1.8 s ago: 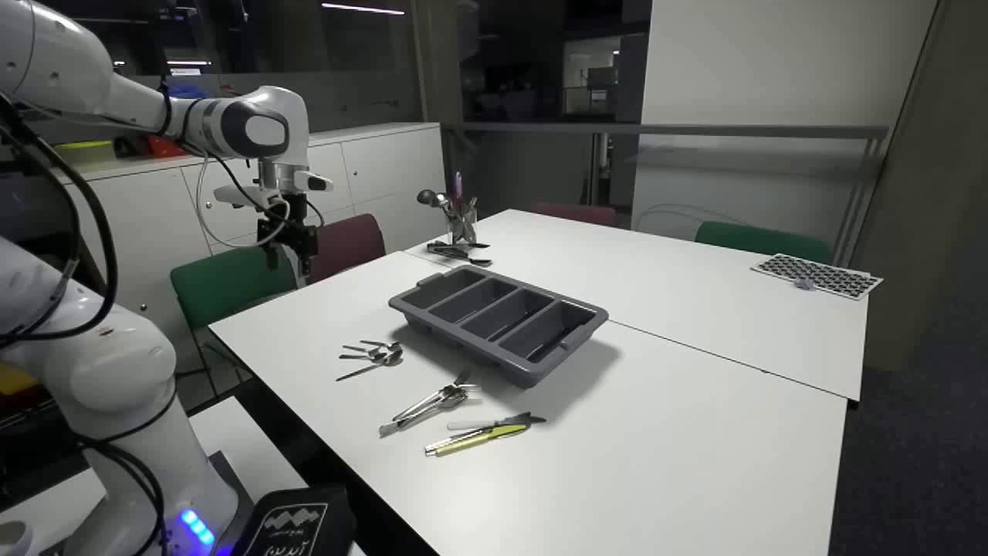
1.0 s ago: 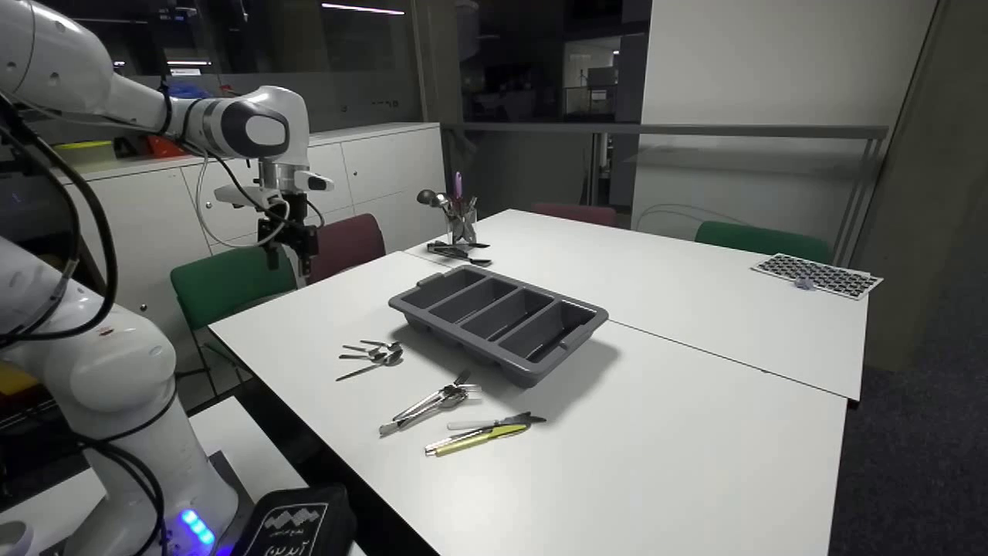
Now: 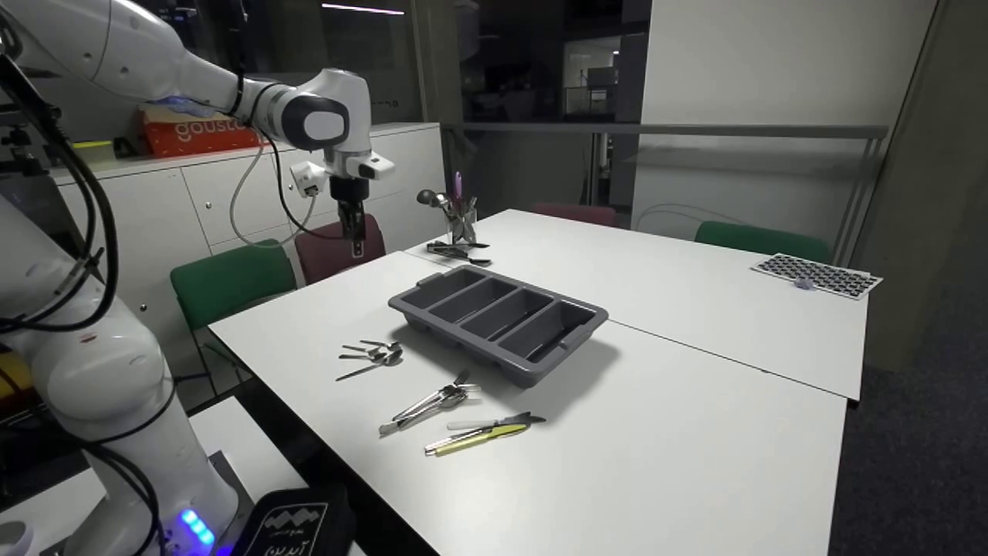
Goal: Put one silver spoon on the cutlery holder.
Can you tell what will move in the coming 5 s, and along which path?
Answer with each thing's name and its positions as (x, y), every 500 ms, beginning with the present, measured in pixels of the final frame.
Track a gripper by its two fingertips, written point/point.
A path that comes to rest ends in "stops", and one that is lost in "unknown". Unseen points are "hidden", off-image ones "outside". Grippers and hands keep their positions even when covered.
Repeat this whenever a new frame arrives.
gripper: (359, 256)/(350, 240) (361, 262)/(352, 245) (380, 300)/(373, 279) (394, 311)/(388, 290) (392, 313)/(386, 292) (390, 328)/(384, 307) (385, 337)/(382, 317) (384, 341)/(385, 322) (394, 347)/(400, 330) stops

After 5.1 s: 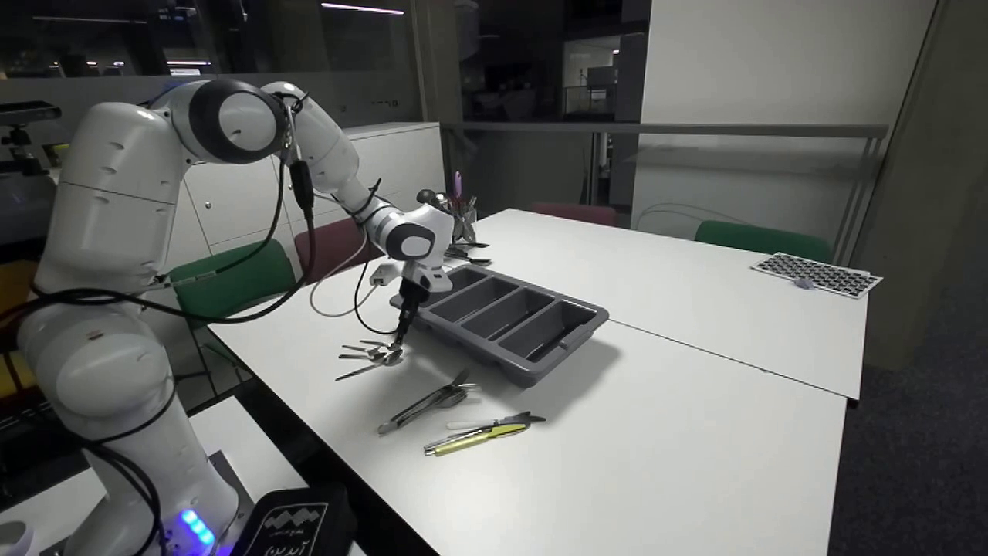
gripper: (399, 345)/(405, 329) (394, 354)/(396, 338) (402, 361)/(404, 343) (402, 363)/(404, 345) (399, 366)/(401, 347) (395, 367)/(398, 348) (388, 371)/(393, 354) (388, 371)/(393, 354) (391, 361)/(395, 343) (396, 356)/(401, 339) (398, 356)/(402, 339)

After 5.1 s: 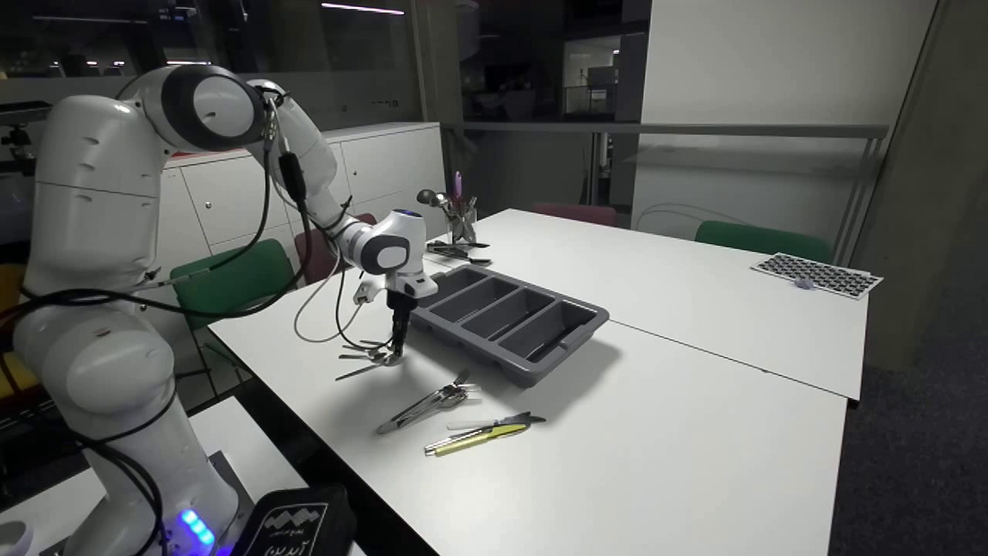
gripper: (399, 356)/(402, 339) (404, 359)/(406, 342) (401, 364)/(403, 347) (396, 367)/(399, 350) (392, 372)/(397, 354) (390, 373)/(396, 355) (387, 376)/(394, 358) (384, 381)/(392, 363) (384, 383)/(390, 370) stops

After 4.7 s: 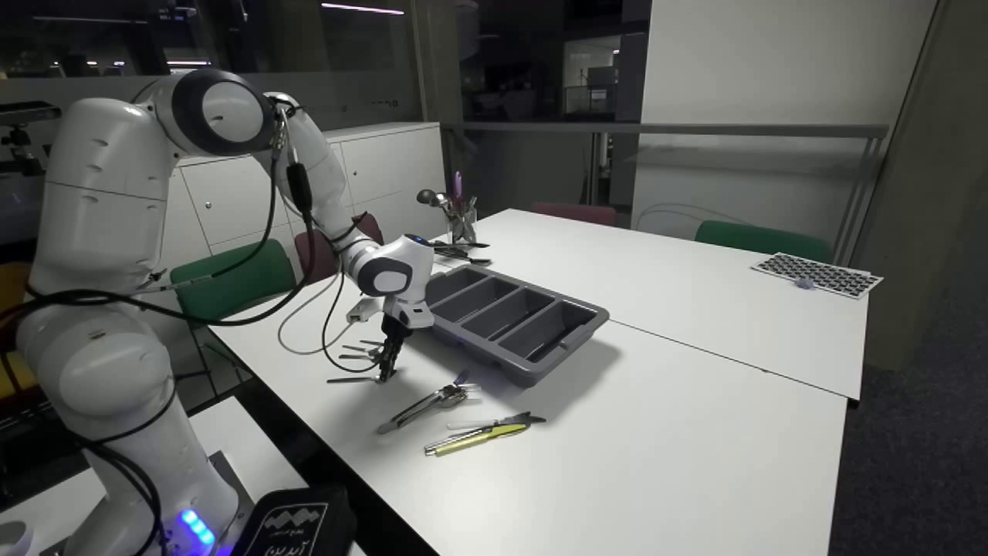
silver spoon: (367, 377) (363, 376) (354, 365) (348, 324) (372, 289) (401, 276) (411, 278) (411, 284) (411, 284) (411, 281) (424, 266)
gripper: (385, 381)/(389, 373) (383, 381)/(387, 372) (378, 367)/(382, 359) (365, 320)/(367, 317) (400, 272)/(398, 272) (424, 254)/(418, 254) (431, 256)/(422, 256) (431, 263)/(420, 262) (429, 263)/(418, 263) (430, 262)/(419, 261) (447, 238)/(436, 238)

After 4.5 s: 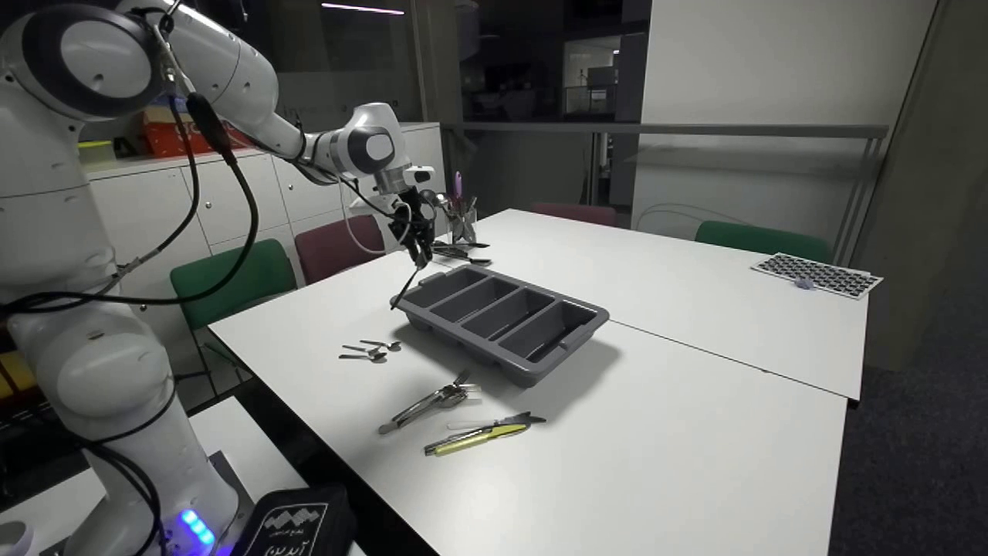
silver spoon: (411, 281) (425, 265) (440, 250) (454, 236) (458, 248) (461, 260) (461, 271) (465, 279) (471, 284) stops
gripper: (430, 261)/(419, 260) (449, 236)/(438, 236) (469, 217)/(457, 218) (471, 219)/(459, 219) (478, 233)/(466, 232) (479, 246)/(468, 244) (478, 259)/(467, 256) (485, 268)/(475, 265) (491, 272)/(481, 269) stops

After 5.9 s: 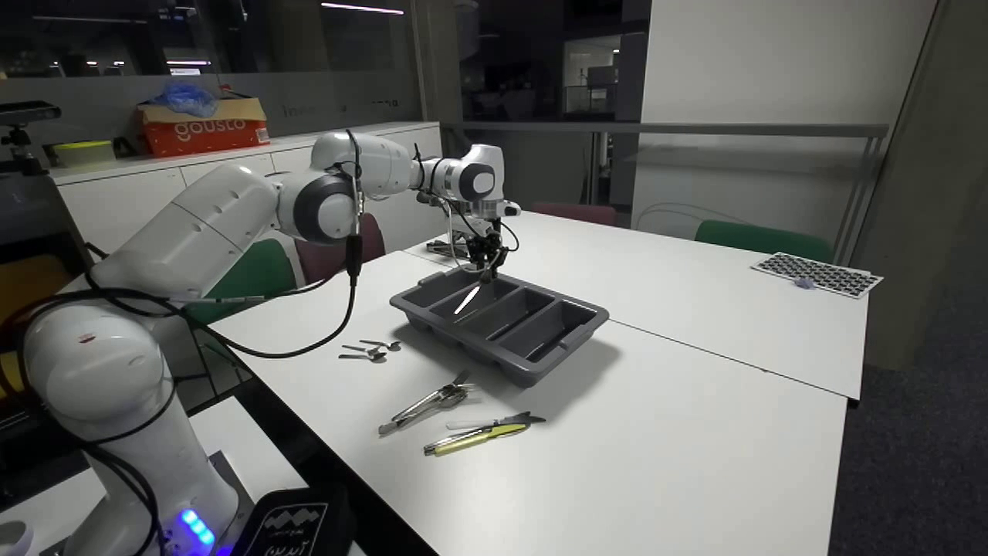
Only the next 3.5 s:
gripper: (493, 281)/(483, 277) (493, 282)/(482, 279) (496, 280)/(473, 274) (486, 263)/(462, 258) (461, 249)/(437, 246) (458, 246)/(436, 244) (432, 260)/(409, 256) (374, 272)/(351, 263)

